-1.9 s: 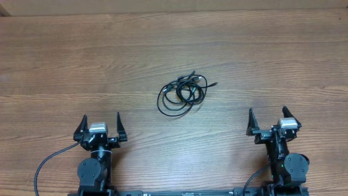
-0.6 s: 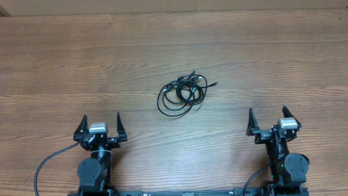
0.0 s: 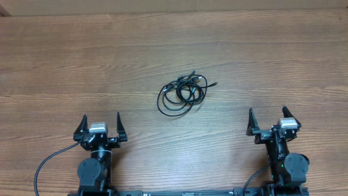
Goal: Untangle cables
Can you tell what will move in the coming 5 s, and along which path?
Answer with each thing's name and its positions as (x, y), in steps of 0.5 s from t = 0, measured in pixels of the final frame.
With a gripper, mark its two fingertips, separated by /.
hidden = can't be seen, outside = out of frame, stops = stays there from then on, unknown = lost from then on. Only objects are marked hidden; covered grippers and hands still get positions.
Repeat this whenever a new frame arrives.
robot's left gripper: (87, 116)/(117, 114) (87, 116)/(117, 114) (87, 116)/(117, 114) (95, 114)/(124, 115) (123, 110)/(148, 125) (119, 113)/(147, 132) (119, 103)/(147, 124) (137, 105)/(158, 140) (127, 103)/(152, 128) (127, 97)/(152, 111) (138, 103)/(159, 118)

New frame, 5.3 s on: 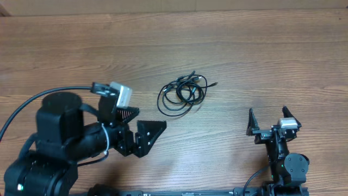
robot's left gripper: (139, 110)/(164, 122) (141, 107)/(172, 114) (150, 112)/(179, 116) (161, 113)/(190, 119) (169, 117)/(197, 126) (173, 113)/(201, 122) (176, 116)/(204, 125) (176, 116)/(204, 125) (175, 118)/(204, 127) (167, 118)/(198, 121) (157, 114)/(189, 113)

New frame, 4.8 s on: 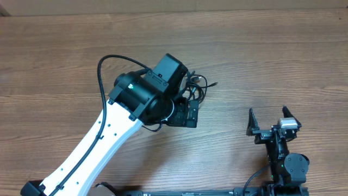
robot's left gripper: (165, 118)/(196, 119) (151, 109)/(182, 106) (151, 105)/(180, 102) (138, 101)/(167, 96) (144, 103)/(172, 99) (148, 113)/(176, 111) (150, 110)/(178, 108) stops

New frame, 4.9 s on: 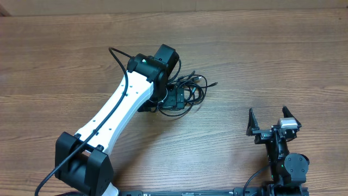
loosely looped black cable: (176, 99) (176, 99) (176, 99) (176, 99) (176, 99) (176, 99) (174, 100) (168, 100) stops
robot's left gripper: (151, 109)/(179, 107) (154, 101)/(181, 99) (144, 98)/(171, 94) (147, 103)/(166, 100) (151, 103)/(164, 102) (155, 100)/(161, 100) (159, 102)/(159, 102) (145, 95)/(162, 94) (138, 96)/(166, 94) (141, 95)/(169, 93) (143, 96)/(170, 92)
robot's right gripper: (252, 110)/(282, 108) (252, 110)/(282, 108) (252, 110)/(282, 108) (252, 110)/(282, 108) (252, 110)/(282, 108) (252, 110)/(282, 108) (252, 110)/(282, 108) (252, 110)/(282, 108) (252, 110)/(282, 108) (248, 111)/(277, 107) (237, 119)/(253, 108)

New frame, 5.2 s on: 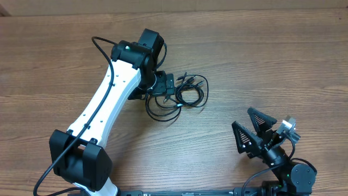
tightly coiled black cable: (191, 91) (191, 91) (191, 91) (191, 91) (191, 91) (191, 91) (191, 91) (191, 91) (191, 91) (189, 91) (216, 57)
robot's left gripper: (142, 96)/(170, 93) (142, 103)/(170, 100) (128, 102)/(160, 99) (129, 103)/(160, 101) (131, 102)/(162, 100) stops
robot's right gripper: (235, 123)/(250, 109) (252, 124)/(275, 111) (237, 95)/(255, 95) (219, 83)/(232, 93) (217, 88)/(232, 98) (204, 96)/(218, 104) (194, 96)/(209, 104) (198, 99)/(212, 108) (199, 101)/(205, 105) (201, 103)/(201, 103) (212, 46)/(212, 46)

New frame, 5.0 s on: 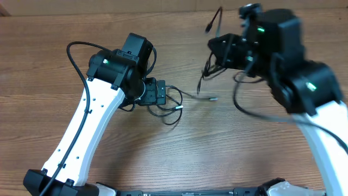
tightly coiled black cable: (216, 57) (219, 79) (224, 95) (215, 102) (205, 110) (196, 118) stops
robot's left gripper: (131, 102)/(162, 99) (131, 102)/(162, 100) (131, 102)/(162, 99) (131, 102)/(162, 99) (131, 102)/(162, 99) (131, 102)/(162, 99) (132, 101)/(162, 98) (108, 103)/(135, 89) (99, 106)/(127, 93) stops
robot's right gripper: (212, 46)/(212, 46) (227, 62)/(227, 62) (230, 67)/(230, 67) (228, 73)/(228, 73) (204, 80)/(220, 83) (184, 100)/(203, 101) (177, 110)/(196, 110) (172, 111)/(191, 111) (168, 114)/(184, 114) (173, 117)/(174, 117) (169, 109)/(169, 109)

